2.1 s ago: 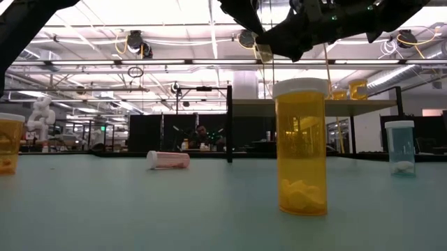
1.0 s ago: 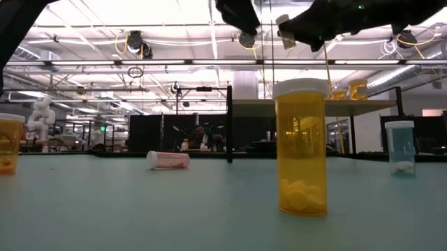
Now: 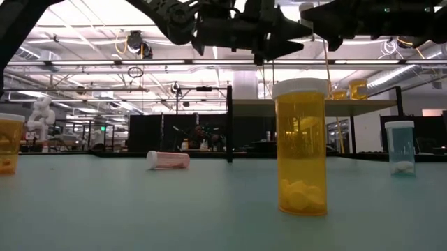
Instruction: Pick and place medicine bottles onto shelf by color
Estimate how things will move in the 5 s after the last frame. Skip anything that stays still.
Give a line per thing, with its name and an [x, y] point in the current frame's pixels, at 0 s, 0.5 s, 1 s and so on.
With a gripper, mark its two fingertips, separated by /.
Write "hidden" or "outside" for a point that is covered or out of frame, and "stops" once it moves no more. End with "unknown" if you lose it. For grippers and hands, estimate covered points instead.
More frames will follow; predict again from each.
small clear pill bottle: [307, 21] [305, 21] [302, 23] [302, 25] [302, 28] [301, 34] [300, 36] [300, 36] [300, 36] [301, 38] [299, 43]
robot's left gripper: [304, 44]/[311, 30] [306, 39]/[312, 23] [307, 37]/[311, 29] [308, 38]/[311, 32] [306, 44]/[309, 39] [306, 48]/[308, 43] [305, 50]/[308, 45] [305, 50]/[308, 45] [307, 48]/[309, 43] [306, 51]/[309, 46] [253, 67]/[254, 54]
robot's right gripper: [299, 15]/[298, 20] [297, 15]/[296, 21] [296, 16]/[294, 22] [295, 19]/[294, 26] [307, 27]/[308, 42] [310, 20]/[307, 31] [302, 25]/[297, 37] [299, 26]/[296, 36] [299, 33]/[297, 39] [299, 34]/[297, 39] [298, 42]/[296, 46]

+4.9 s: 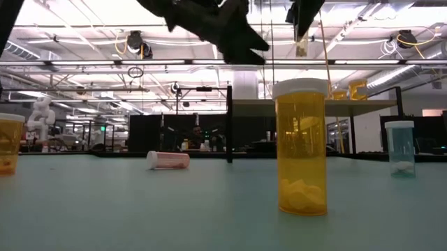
small clear pill bottle: [302, 39] [292, 59] [290, 70] hidden hidden hidden hidden hidden hidden hidden hidden
robot's left gripper: [266, 62]/[269, 49] [217, 82]/[221, 74] [215, 75]/[219, 67] [219, 69]/[223, 62] [219, 69]/[223, 61] [219, 69]/[223, 61] [219, 68]/[223, 61] [223, 66]/[226, 57] [230, 58]/[230, 45] [219, 42]/[216, 26] [212, 27]/[202, 2]
robot's right gripper: [300, 38]/[297, 43] [292, 57]/[291, 60] [287, 83]/[287, 85] [286, 92]/[287, 93] [288, 94]/[289, 95] [290, 98]/[292, 99] [288, 92]/[291, 93] [283, 42]/[287, 44] outside/[290, 8] [295, 13]/[292, 24] [337, 61]/[329, 71]

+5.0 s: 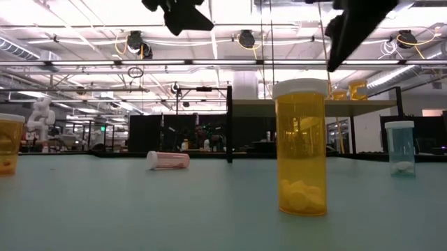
robot's left gripper: [212, 27]/[202, 2] [218, 13]/outside [233, 31]/outside [243, 24]/outside [241, 36]/[234, 13] [242, 41]/[236, 20] stops
robot's right gripper: [337, 61]/[329, 71] [390, 39]/[372, 61] [416, 37]/[386, 60] [412, 73]/[385, 88] [404, 112]/[383, 119] [409, 114]/[387, 121] [408, 114]/[389, 119] [403, 116]/[386, 119] [407, 130]/[388, 131] [399, 129]/[386, 130] [401, 129]/[386, 130]

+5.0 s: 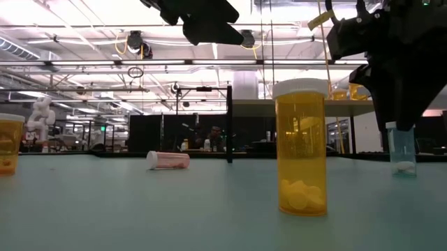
blue pill bottle: [402, 149] [402, 149] [402, 149] [402, 149] [403, 149] [389, 115] [349, 83] [315, 73] hidden hidden hidden
robot's left gripper: [242, 40]/[236, 19] [242, 40]/[236, 19] [242, 40]/[236, 20] [242, 39]/[236, 20] [247, 32]/[242, 10] [245, 36]/[238, 16] [246, 44]/[241, 31] [246, 65]/[246, 56] [246, 63]/[249, 59] [247, 50]/[250, 48] [240, 60]/[244, 59]
robot's right gripper: [401, 129]/[386, 130] [406, 131]/[387, 132] [418, 144]/[397, 144] [413, 137]/[393, 138] [413, 135]/[399, 136] [410, 116]/[397, 120] [358, 65]/[350, 72] [312, 63]/[309, 67] [308, 81]/[306, 83] [298, 79]/[297, 81] [304, 90]/[303, 92]

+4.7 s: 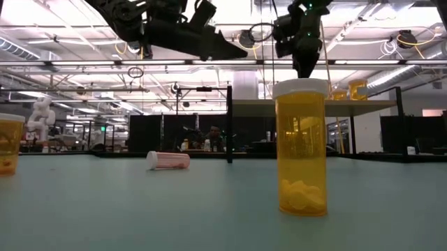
robot's left gripper: [244, 54]/[248, 54] [240, 60]/[244, 60] [240, 60]/[244, 60] [240, 59]/[244, 60] [240, 59]/[244, 60] [228, 54]/[231, 52] [217, 48]/[220, 46] [208, 54]/[210, 50] [155, 71]/[158, 61] [42, 97]/[27, 83] outside
robot's right gripper: [302, 86]/[301, 88] [302, 88]/[302, 91] [302, 87]/[302, 90] [301, 87]/[302, 91] [298, 84]/[299, 89] [279, 37]/[279, 42] [279, 24]/[278, 30] [272, 44]/[269, 48] [263, 14]/[263, 23] [263, 15]/[263, 23] [264, 23]/[264, 31]

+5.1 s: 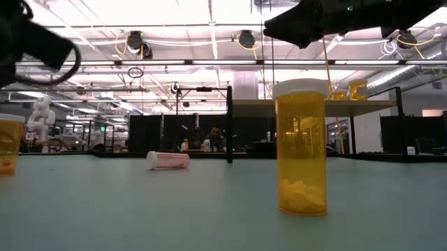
orange pill bottle: [4, 144] [6, 144] [6, 143] [20, 127] [91, 75] [157, 49] [187, 46] [201, 52] [206, 48] [213, 47] [235, 37]
robot's left gripper: outside outside [1, 141]/outside [12, 131]/[5, 125] [105, 72]/[101, 56] [171, 51]/[169, 37] [192, 54]/[190, 39] [203, 57]/[200, 43] [209, 51]/[206, 36] [216, 43]/[215, 30] outside
robot's right gripper: [264, 24]/[264, 32] [265, 30]/[264, 37] [265, 31]/[264, 38] [265, 32]/[265, 39] [265, 31]/[265, 40] [260, 32]/[257, 45] [220, 42]/[219, 60] [205, 50]/[205, 68] [208, 60]/[208, 71] [213, 62]/[212, 71] [239, 54]/[236, 62]

